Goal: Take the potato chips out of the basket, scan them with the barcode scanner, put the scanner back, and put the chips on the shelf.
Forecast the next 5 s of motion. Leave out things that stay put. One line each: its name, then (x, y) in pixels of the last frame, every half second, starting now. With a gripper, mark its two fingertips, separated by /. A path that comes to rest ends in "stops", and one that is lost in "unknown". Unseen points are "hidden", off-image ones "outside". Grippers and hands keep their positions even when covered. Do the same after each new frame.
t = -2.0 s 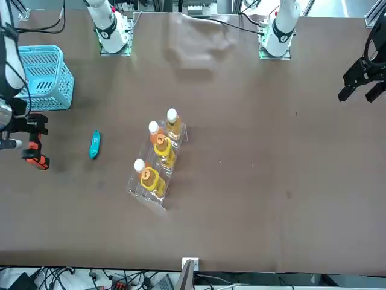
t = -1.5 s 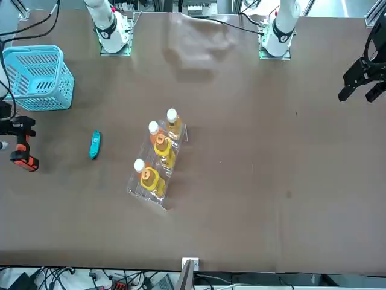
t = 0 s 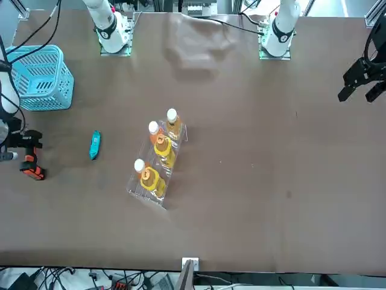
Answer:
left gripper: (42, 146)/(42, 135) (43, 146)/(43, 136) (44, 147)/(43, 137) (45, 147)/(43, 136) (46, 148)/(43, 136) (46, 148)/(42, 135) (45, 146)/(41, 135) (42, 144)/(39, 134) (62, 148)/(58, 141) (87, 154)/(83, 149) (99, 157)/(96, 152)

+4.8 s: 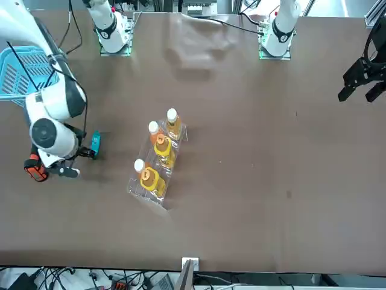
left gripper: (96, 156)/(93, 151) (103, 158)/(100, 152) (102, 158)/(99, 153) (104, 161)/(99, 155) (104, 161)/(96, 156) (108, 155)/(93, 151) (107, 152)/(90, 148) (107, 150)/(88, 146) (107, 148)/(88, 144) (106, 147)/(89, 144) (103, 147)/(91, 144)

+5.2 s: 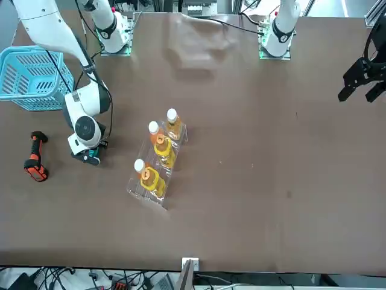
teal potato chip packet: (95, 145) (95, 145) (96, 145) (99, 146) (109, 146) (121, 147) (131, 150) (138, 151) (141, 151) stops
left gripper: (102, 147)/(91, 144) (101, 147)/(91, 144) (102, 148)/(92, 145) (106, 148)/(95, 145) (115, 147)/(104, 143) (127, 147)/(116, 143) (138, 149)/(127, 146) (144, 151)/(134, 147) (147, 152)/(137, 148) stops

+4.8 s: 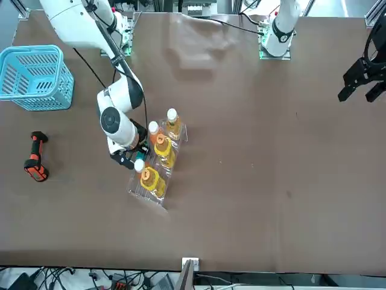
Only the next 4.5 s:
left gripper: (148, 152)/(138, 149) (150, 153)/(138, 147) (151, 155)/(138, 146) (150, 156)/(138, 146) (138, 155)/(129, 145) (114, 152)/(111, 143) (87, 148)/(87, 138) (51, 134)/(49, 124) (31, 118)/(27, 110) (36, 113)/(31, 101)

